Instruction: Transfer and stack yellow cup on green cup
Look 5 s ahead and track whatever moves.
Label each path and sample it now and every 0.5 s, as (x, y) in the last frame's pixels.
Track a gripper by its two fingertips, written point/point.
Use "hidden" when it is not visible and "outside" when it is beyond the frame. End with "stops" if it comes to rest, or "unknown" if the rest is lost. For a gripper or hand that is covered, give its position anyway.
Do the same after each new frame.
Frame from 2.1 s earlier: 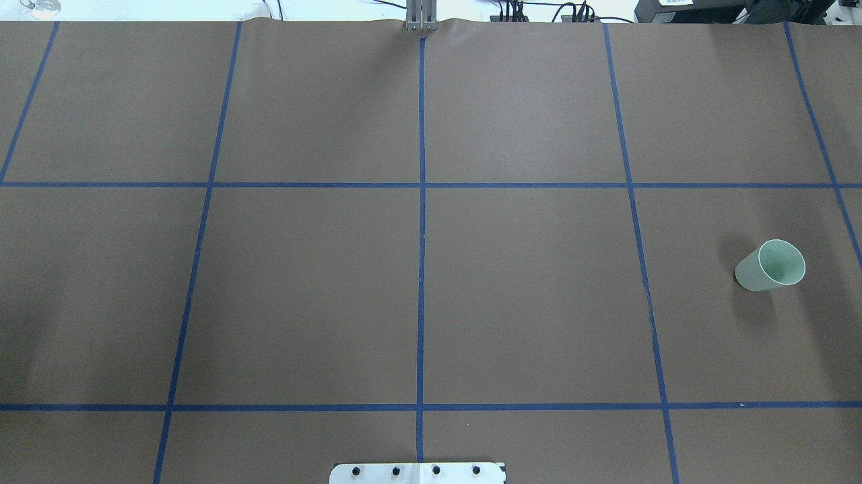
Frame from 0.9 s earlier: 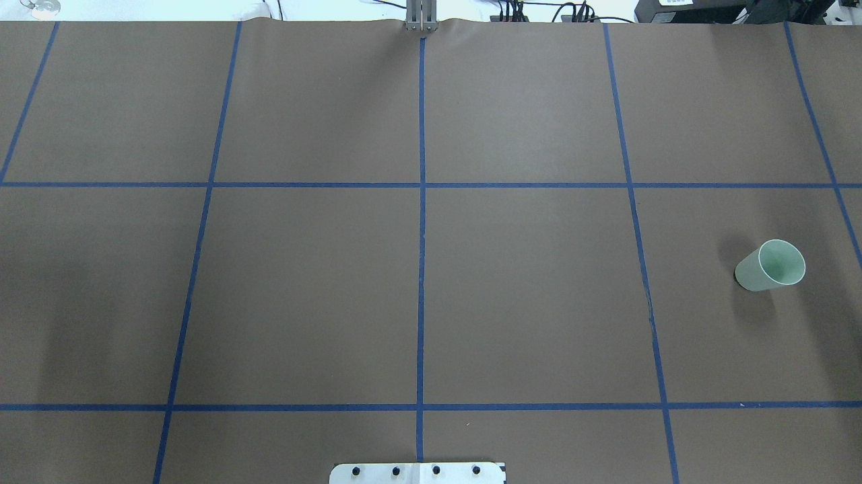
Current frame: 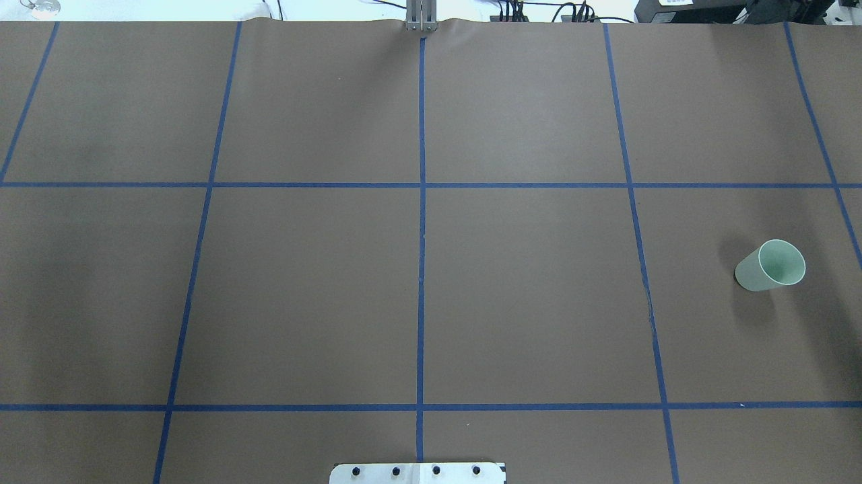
yellow cup: hidden hidden hidden hidden hidden (267, 151) (287, 160) (293, 170) (296, 178) stops
robot's left gripper: outside outside outside (135, 73)/(146, 114) (251, 132)/(252, 174) (288, 142)/(290, 183) (305, 148)/(307, 190) (314, 163)/(315, 205) (316, 167)/(316, 210) stops
robot's right gripper: outside outside outside (816, 91)/(855, 83) (635, 49)/(682, 57) (467, 100)/(522, 109) (381, 155)/(439, 164) (326, 167)/(391, 180) (314, 167)/(374, 185) (314, 173)/(371, 189) (307, 184)/(355, 196)

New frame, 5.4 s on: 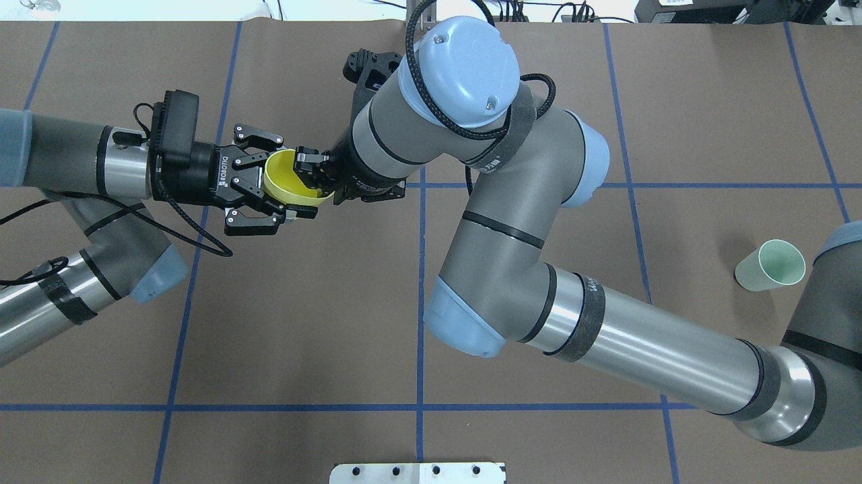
yellow cup: (298, 182) (299, 181) (301, 180) (323, 173) (391, 134) (458, 96) (552, 71) (624, 78) (682, 111) (739, 154) (799, 200)
robot's left gripper: (316, 170)/(315, 213) (318, 172)/(317, 213) (318, 169)/(316, 217) (317, 166)/(314, 220) (313, 162)/(310, 223) (301, 165)/(304, 214) (242, 125)/(261, 154) (133, 90)/(163, 108) outside/(23, 98) outside outside
robot's right gripper: (320, 194)/(335, 198) (323, 196)/(331, 197) (326, 188)/(331, 188) (339, 179)/(342, 180) (389, 156)/(391, 157) (482, 98)/(485, 99) (580, 69)/(582, 69) (653, 70)/(655, 70) (699, 101)/(702, 101) (762, 146)/(764, 146) (825, 195)/(827, 195)

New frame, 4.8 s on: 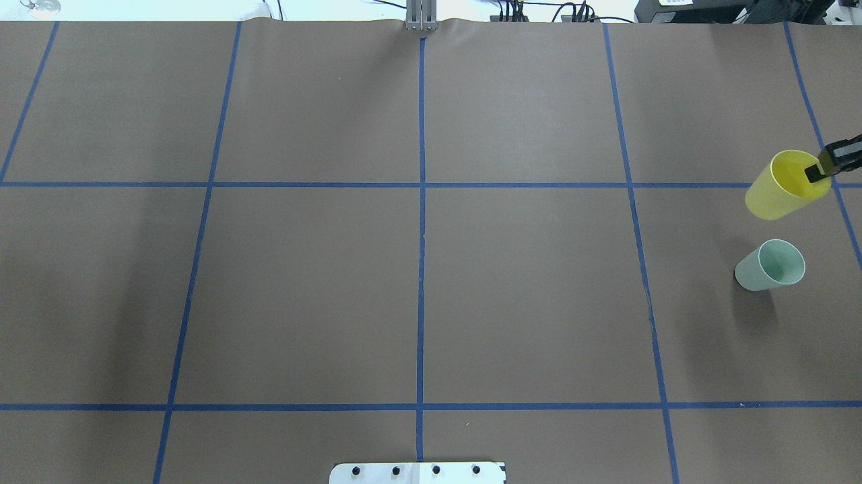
yellow cup: (787, 184) (820, 226) (827, 239) (820, 249) (812, 252) (802, 256) (792, 259) (782, 263) stops
robot's right gripper: (809, 178)/(811, 177) (845, 221)/(847, 220) (851, 232)/(853, 231) (841, 241)/(843, 241) (831, 244)/(833, 244) (824, 241)/(826, 240) (819, 233)/(821, 232) (812, 233)/(823, 229) (799, 208)/(841, 195) outside outside

